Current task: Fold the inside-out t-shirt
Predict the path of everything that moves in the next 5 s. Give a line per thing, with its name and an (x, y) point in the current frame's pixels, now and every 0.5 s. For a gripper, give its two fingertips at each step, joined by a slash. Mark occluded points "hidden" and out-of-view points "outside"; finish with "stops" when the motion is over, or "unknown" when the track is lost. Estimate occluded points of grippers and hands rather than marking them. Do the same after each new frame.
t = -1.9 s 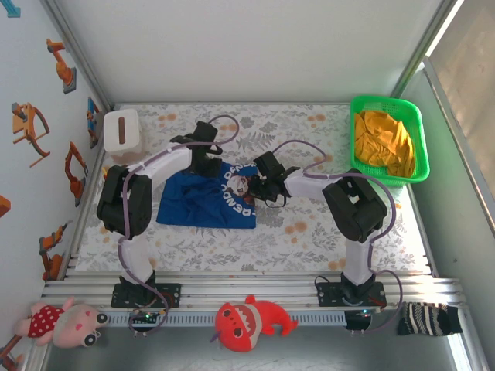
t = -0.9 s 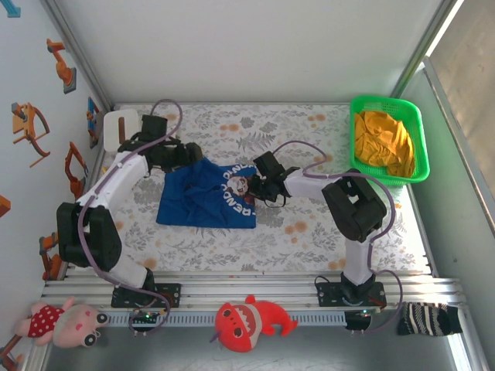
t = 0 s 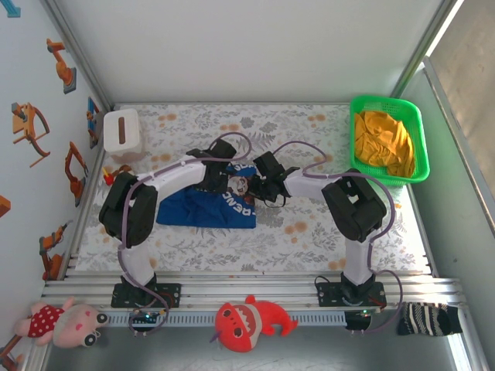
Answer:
blue printed t-shirt: (207, 195) (207, 195) (207, 195) (208, 195) (228, 192) (239, 192) (246, 193) (250, 193) stops
robot's left gripper: (213, 188)/(214, 188) (173, 202)/(173, 202) (153, 205)/(175, 195) (174, 206)/(193, 194) (192, 194)/(211, 186) (221, 158)/(238, 152) (205, 161)/(221, 153) (204, 175)/(217, 165) (210, 176)/(215, 171) (219, 160)/(219, 160) (211, 161)/(211, 161)
robot's right gripper: (251, 193)/(252, 193) (251, 193)/(252, 193) (248, 188)/(258, 190) (248, 177)/(255, 179) (273, 193)/(273, 193) (272, 225)/(281, 229) (285, 159)/(295, 163) (278, 177)/(285, 180) (276, 186)/(282, 189) (277, 192)/(283, 195) (277, 191)/(283, 194)

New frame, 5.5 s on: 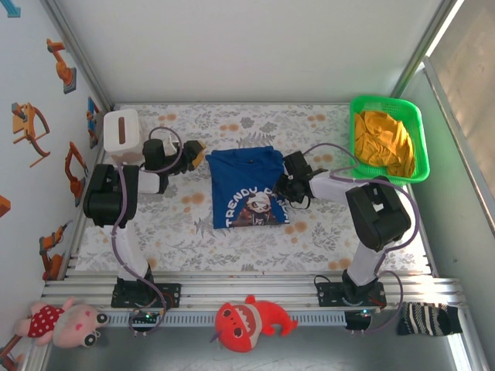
robot's left gripper: (204, 155)/(207, 148) (204, 152)/(215, 143) (205, 164)/(218, 157) (208, 166)/(219, 161) (213, 165)/(215, 164) (211, 157)/(213, 156) (201, 148)/(211, 143) (226, 143)/(238, 146) (228, 148)/(239, 152) (235, 150)/(235, 150) (226, 139)/(234, 140)
robot's right gripper: (277, 191)/(282, 193) (279, 152)/(289, 156) (276, 158)/(285, 159) (276, 155)/(280, 155) (284, 149)/(284, 149) (282, 139)/(282, 139) (283, 144)/(288, 147) (271, 184)/(276, 186) (270, 195)/(273, 197) (269, 196)/(272, 198) (264, 200)/(267, 202)

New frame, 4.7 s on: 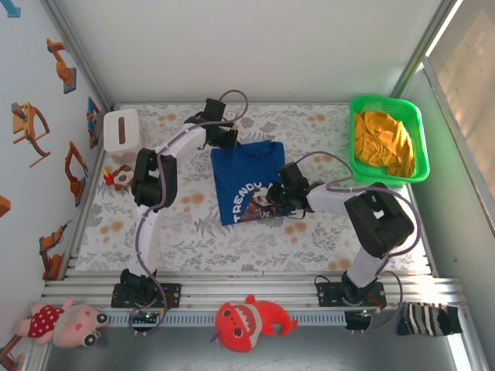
blue printed t-shirt: (251, 182) (247, 185) (247, 186) (247, 187) (247, 187) (247, 187) (245, 187) (241, 185) (240, 178) (243, 173) (246, 169)
robot's left gripper: (234, 143)/(234, 143) (221, 144)/(232, 145) (201, 142)/(214, 139) (206, 155)/(220, 150) (209, 159)/(223, 155) (220, 162)/(228, 160) (224, 162)/(224, 162) (216, 156)/(216, 156) (215, 134)/(215, 134) (214, 110)/(214, 110) (218, 165)/(220, 164)
robot's right gripper: (269, 197)/(272, 199) (260, 204)/(263, 205) (272, 160)/(283, 165) (279, 158)/(290, 163) (273, 155)/(283, 160) (268, 156)/(276, 160) (268, 157)/(268, 157) (272, 152)/(272, 152) (270, 134)/(270, 135) (280, 109)/(280, 110) (279, 171)/(279, 171)

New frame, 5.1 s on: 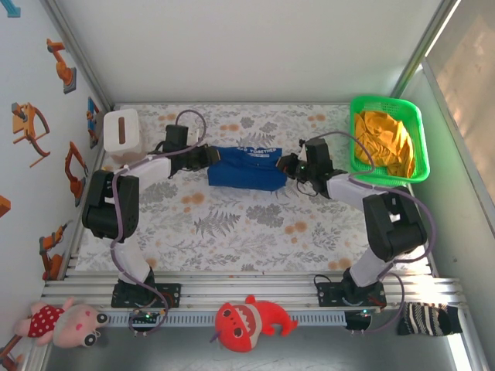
blue printed t-shirt: (247, 168) (249, 162) (252, 161) (252, 160) (251, 161) (251, 161) (251, 160) (227, 157) (191, 155) stops
robot's left gripper: (217, 159)/(219, 158) (212, 147)/(213, 147) (209, 144)/(214, 142) (237, 150)/(243, 147) (226, 153)/(233, 150) (212, 158)/(223, 152) (222, 180)/(234, 172) (206, 163)/(206, 163) (133, 162)/(152, 149) (132, 160)/(156, 152) (137, 180)/(161, 176)
robot's right gripper: (278, 164)/(278, 164) (274, 141)/(274, 141) (279, 137)/(286, 140) (278, 142)/(279, 143) (276, 154)/(277, 155) (281, 127)/(286, 131) (296, 138)/(303, 142) (305, 149)/(313, 153) (313, 165)/(336, 175) (341, 160)/(370, 169) (337, 182)/(364, 186)

